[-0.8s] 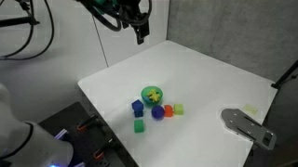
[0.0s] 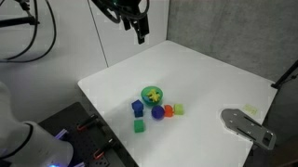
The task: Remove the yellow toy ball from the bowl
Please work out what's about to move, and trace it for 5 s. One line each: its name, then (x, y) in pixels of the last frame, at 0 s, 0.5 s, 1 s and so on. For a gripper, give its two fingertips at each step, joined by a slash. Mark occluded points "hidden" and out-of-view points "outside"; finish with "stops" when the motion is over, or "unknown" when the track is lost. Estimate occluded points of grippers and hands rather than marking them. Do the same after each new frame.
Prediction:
yellow spiky toy ball: (155, 96) (155, 96) (155, 96) (155, 96) (155, 96) (155, 96) (155, 96) (154, 96) (155, 96) (157, 96) (159, 92)
gripper: (140, 44)/(128, 31) (146, 48)/(136, 39) (149, 62)/(140, 54) (152, 74)/(143, 66) (157, 83)/(147, 75) (158, 89)/(149, 82) (161, 94)/(152, 88) (161, 96)/(152, 91) (160, 94)/(157, 93) (160, 94)/(159, 94) (162, 87)/(162, 87)

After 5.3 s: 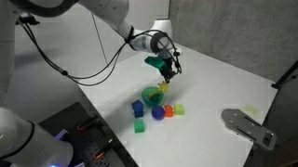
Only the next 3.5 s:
yellow spiky toy ball: (163, 86) (177, 97) (179, 112) (185, 117) (190, 121) stops
gripper: (168, 83)/(167, 83) (182, 93)/(181, 92) (184, 109)/(183, 108) (184, 111)/(178, 105) (177, 95)/(167, 87) (166, 81)/(155, 75) (151, 61)/(139, 54) (141, 46)/(129, 39)

